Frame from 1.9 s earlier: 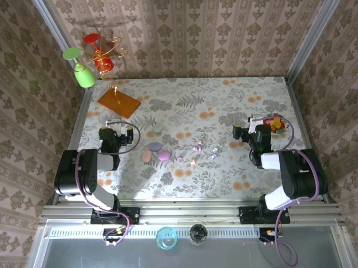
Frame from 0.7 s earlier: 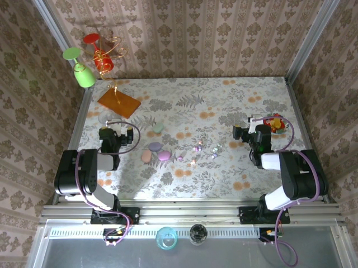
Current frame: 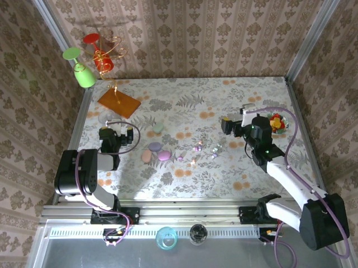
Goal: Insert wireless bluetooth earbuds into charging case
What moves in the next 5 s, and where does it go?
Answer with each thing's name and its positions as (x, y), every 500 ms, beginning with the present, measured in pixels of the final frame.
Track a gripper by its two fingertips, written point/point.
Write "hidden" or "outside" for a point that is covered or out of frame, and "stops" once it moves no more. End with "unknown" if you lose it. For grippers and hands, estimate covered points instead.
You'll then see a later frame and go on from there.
purple charging case: (164, 156) (164, 156) (164, 156) (165, 156) (165, 155) (173, 145) (185, 131) (188, 136) stops
robot's left gripper: (108, 128)/(128, 128) (108, 128)/(128, 128) (108, 128)/(128, 128) (108, 128)/(128, 128) (108, 128)/(128, 128) (106, 128)/(126, 127) (136, 115)/(155, 126) (171, 130)/(179, 148) (184, 132)/(186, 145) (187, 135)/(188, 144) (188, 137)/(188, 143)
robot's right gripper: (225, 117)/(245, 113) (184, 152)/(193, 133) (168, 163)/(167, 145) (166, 161)/(164, 148) (166, 158)/(165, 151) (175, 146)/(175, 139) (187, 133)/(188, 125) (189, 141)/(189, 133) stops

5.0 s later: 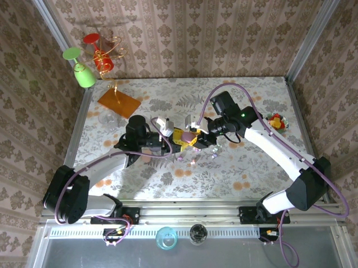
purple charging case: (189, 137) (189, 137) (189, 136) (188, 133) (186, 132) (184, 130) (177, 126) (170, 122) (164, 119) stops
robot's left gripper: (188, 137)/(188, 143) (188, 136)/(188, 143) (187, 135)/(187, 141) (186, 133)/(187, 139) (184, 131)/(186, 138) (181, 129)/(184, 136) (185, 132)/(186, 139) (176, 128)/(179, 134) (163, 121)/(166, 126) stops
robot's right gripper: (190, 143)/(189, 135) (190, 145)/(189, 130) (192, 137)/(193, 122) (191, 140)/(192, 122) (190, 135)/(194, 118) (188, 133)/(193, 116) (189, 125)/(196, 108) (199, 130)/(209, 111) (198, 129)/(209, 129) (185, 141)/(195, 141) (184, 144)/(194, 143)

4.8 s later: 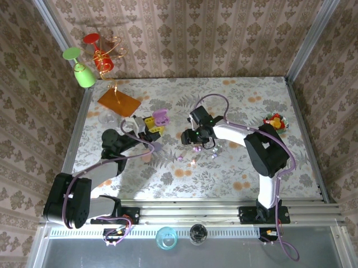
purple charging case: (161, 118) (162, 119) (162, 119) (162, 119) (160, 119) (160, 120) (154, 117) (146, 112) (139, 108) stops
purple earbud: (196, 149) (196, 149) (195, 153) (195, 157) (194, 156) (194, 157) hidden hidden hidden hidden hidden
lavender blue earbud: (200, 148) (200, 148) (199, 152) (199, 157) stops
robot's left gripper: (160, 120)/(163, 125) (160, 121)/(163, 127) (161, 122)/(164, 127) (161, 122)/(164, 127) (159, 121)/(162, 127) (158, 122)/(162, 127) (158, 123)/(162, 128) (142, 114)/(147, 118) (139, 111)/(143, 115) stops
robot's right gripper: (183, 141)/(193, 140) (185, 145)/(194, 144) (187, 150)/(196, 149) (187, 155)/(196, 153) (182, 149)/(190, 147) (185, 154)/(193, 151) (190, 156)/(198, 153) (190, 150)/(199, 146) (189, 155)/(195, 150) (190, 156)/(194, 152) (193, 154)/(195, 152)

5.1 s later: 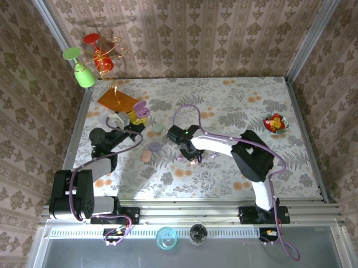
purple charging case: (142, 109) (158, 116) (171, 120) (175, 123) (177, 125) stops
purple earbud: hidden hidden (200, 137) (195, 136) (189, 133) (183, 131) stops
robot's left gripper: (141, 112)/(146, 117) (157, 118)/(161, 123) (169, 122)/(172, 127) (177, 127)/(178, 133) stops
robot's right gripper: (194, 153)/(197, 151) (200, 142)/(203, 141) (198, 134)/(201, 134) (188, 128)/(191, 128) (183, 128)/(185, 127) (181, 128)/(183, 126) (181, 128)/(183, 126) (180, 128)/(183, 125) (179, 126)/(182, 122) (186, 127)/(188, 126) (184, 130)/(184, 129)

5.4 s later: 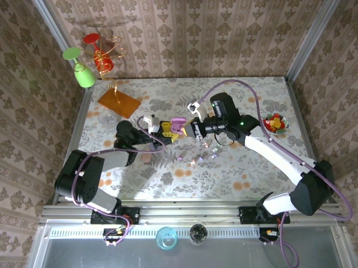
purple charging case: (178, 126) (178, 125) (175, 123) (162, 117) (146, 109) (139, 107) (139, 107) (138, 107) (138, 107) (140, 108) (136, 105)
purple earbud: (182, 130) (181, 129) (178, 127) (166, 120) (150, 112) (143, 109) (143, 109) (143, 109) (143, 109) (145, 111) (140, 108)
purple earbud: (180, 159) (180, 159) (180, 159) (180, 159) hidden hidden hidden hidden hidden hidden (193, 150)
robot's left gripper: (177, 128)/(178, 133) (177, 127)/(178, 133) (176, 126)/(177, 132) (163, 120)/(165, 125) (144, 112)/(148, 116) (138, 110)/(141, 114) (138, 110)/(141, 114) (138, 110)/(141, 114) (138, 110)/(141, 114) (140, 110)/(144, 115) (135, 108)/(139, 112)
robot's right gripper: (182, 129)/(183, 128) (179, 128)/(181, 127) (178, 127)/(180, 125) (188, 131)/(197, 124) (176, 152)/(186, 143) (173, 157)/(182, 149) (174, 160)/(180, 154) (177, 161)/(182, 156) (181, 157)/(186, 153) (189, 149)/(194, 146) (188, 146)/(196, 141)

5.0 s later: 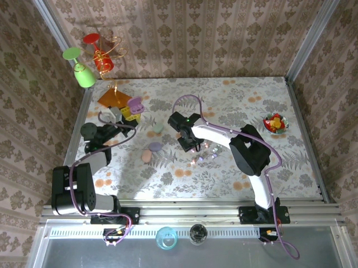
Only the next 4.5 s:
purple charging case: (136, 106) (135, 102) (136, 102) (135, 102) (133, 101) (133, 101) (137, 101) (152, 106) (167, 110) (177, 112)
purple earbud: (140, 108) (139, 104) (140, 104) (138, 104) (137, 103) (137, 103) (141, 103) (156, 108) (168, 112) hidden
robot's left gripper: (136, 108)/(139, 113) (135, 105)/(139, 109) (135, 105)/(139, 109) (135, 105)/(139, 109) (132, 104)/(136, 108) (133, 104)/(136, 108) (135, 104)/(138, 109) (154, 110)/(157, 115) (169, 113)/(172, 118) (178, 114)/(180, 120)
robot's right gripper: (188, 146)/(196, 141) (189, 147)/(197, 142) (192, 150)/(200, 145) (191, 149)/(199, 144) (189, 146)/(195, 141) (192, 149)/(196, 145) (193, 148)/(195, 146) (195, 132)/(198, 131) (186, 115)/(189, 115) (178, 113)/(181, 112)

